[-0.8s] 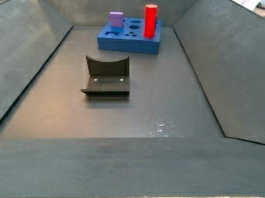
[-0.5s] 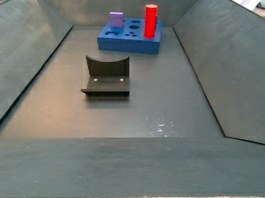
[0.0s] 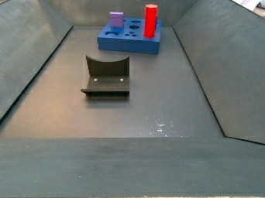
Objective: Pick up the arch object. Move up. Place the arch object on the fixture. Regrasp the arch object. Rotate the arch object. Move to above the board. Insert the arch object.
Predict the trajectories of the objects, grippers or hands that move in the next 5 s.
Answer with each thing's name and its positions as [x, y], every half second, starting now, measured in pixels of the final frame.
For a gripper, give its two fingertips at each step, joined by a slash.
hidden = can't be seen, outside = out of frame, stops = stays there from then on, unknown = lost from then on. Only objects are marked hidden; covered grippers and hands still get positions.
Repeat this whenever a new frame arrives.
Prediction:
yellow arch block: hidden hidden [126, 1] [123, 3] [123, 7] [118, 13] [113, 18] [113, 20] [114, 22] [116, 26] [115, 31]
gripper: outside outside outside outside [118, 2]/[129, 2] [114, 7]/[124, 8] [108, 16]/[118, 17] [107, 16]/[116, 17] [109, 18]/[118, 20] [113, 25]/[122, 27] [112, 32]/[121, 33]

